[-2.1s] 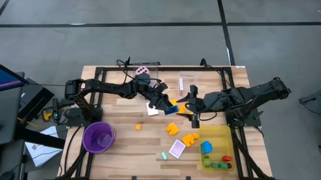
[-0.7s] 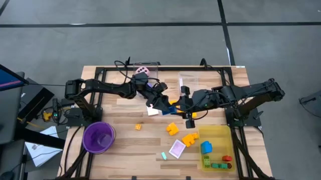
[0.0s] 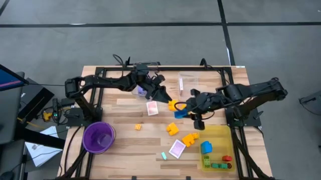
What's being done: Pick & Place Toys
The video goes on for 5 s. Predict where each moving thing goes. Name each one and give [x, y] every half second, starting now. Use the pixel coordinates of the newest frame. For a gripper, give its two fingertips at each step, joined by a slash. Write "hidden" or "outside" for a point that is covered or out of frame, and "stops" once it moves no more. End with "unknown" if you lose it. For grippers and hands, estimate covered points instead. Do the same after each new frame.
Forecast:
dark blue toy block: [181, 114] [206, 120] hidden hidden hidden hidden hidden hidden hidden hidden [216, 149]
robot's right gripper: [183, 116]/[182, 111] [207, 120]/[209, 116] [221, 131]/[225, 127] [224, 141]/[229, 139] [222, 148]/[227, 147] [219, 148]/[223, 146] [217, 147]/[222, 146] [214, 148]/[220, 146] [215, 150]/[222, 147] [216, 152]/[222, 149] [217, 153]/[224, 150]

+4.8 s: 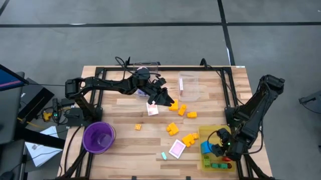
robot's left gripper: [174, 104]/[171, 106] [174, 103]/[171, 106] [176, 99]/[175, 101] [179, 95]/[179, 99] [179, 93]/[180, 97] [179, 91]/[181, 95] [179, 92]/[181, 96] [179, 92]/[181, 98] [174, 90]/[175, 96] [169, 95]/[170, 102] [166, 106]/[167, 113]
robot's right gripper: [217, 153]/[223, 150] [215, 150]/[220, 147] [210, 139]/[212, 135] [212, 127]/[213, 123] [214, 121]/[215, 117] [214, 120]/[215, 115] [214, 120]/[215, 115] [214, 119]/[215, 115] [213, 116]/[214, 111] [213, 113]/[214, 109] [211, 113]/[212, 109]

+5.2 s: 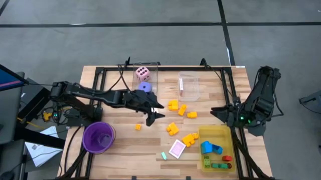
robot's left gripper: [164, 108]/[165, 116] [163, 110]/[164, 118] [162, 109]/[163, 117] [160, 109]/[162, 117] [148, 119]/[149, 130] [137, 122]/[137, 132] stops

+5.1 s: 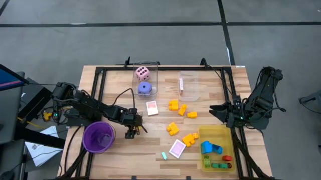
small yellow toy block: [138, 127] [138, 127] [138, 127] [138, 127] [139, 127] [141, 127] [143, 126] [151, 125] [160, 122] [165, 117] [164, 118]
robot's left gripper: [139, 122]/[138, 132] [138, 122]/[138, 132] [138, 123]/[138, 131] [138, 125]/[138, 130] [140, 125]/[139, 130] [140, 125]/[140, 130] [144, 123]/[144, 127] [151, 126]/[151, 130] [161, 121]/[161, 123] [166, 115]/[165, 117] [166, 118]/[164, 119]
robot's right gripper: [209, 111]/[210, 107] [210, 111]/[210, 107] [210, 111]/[210, 107] [210, 111]/[210, 107] [210, 111]/[210, 107] [209, 111]/[210, 107] [209, 111]/[210, 107] [210, 111]/[210, 107] [204, 108]/[205, 102] [195, 109]/[196, 98] [177, 120]/[175, 109]

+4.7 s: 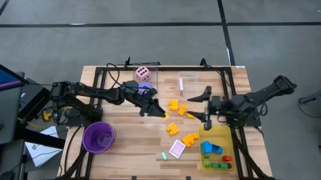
small yellow toy block: [166, 116] [164, 120] [163, 119] [162, 119] [162, 118] [162, 118] [161, 120] [169, 118] [190, 123] [207, 129] [215, 132]
robot's left gripper: [167, 115]/[165, 116] [165, 118]/[164, 119] [164, 119]/[162, 119] [164, 119]/[162, 119] [164, 117]/[162, 118] [164, 117]/[162, 118] [164, 118]/[161, 118] [162, 121]/[159, 122] [165, 117]/[163, 120] [168, 105]/[167, 110] [161, 93]/[162, 99]
robot's right gripper: [187, 111]/[188, 100] [174, 122]/[172, 110] [166, 126]/[162, 115] [165, 124]/[162, 112] [162, 125]/[158, 114] [162, 125]/[159, 116] [161, 122]/[160, 118] [169, 121]/[168, 118] [193, 125]/[192, 122] [208, 132]/[207, 129] [219, 139]/[219, 137]

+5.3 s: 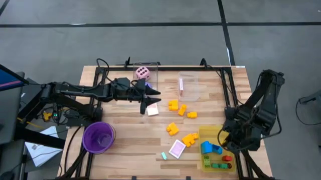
dark blue toy block: [217, 149] [217, 149] [217, 149] [217, 149] [217, 149] [220, 150] [223, 151] stops
small yellow toy block: hidden hidden hidden hidden [211, 138] [211, 137] [212, 136] [216, 134] [219, 134] stops
robot's right gripper: [223, 145]/[224, 142] [223, 141]/[224, 139] [219, 135]/[222, 133] [221, 133]/[224, 132] [218, 135]/[221, 134] [218, 134]/[221, 132] [218, 133]/[222, 131] [215, 128]/[221, 126] [209, 119]/[215, 117] [203, 115]/[206, 113] [199, 116]/[201, 112]

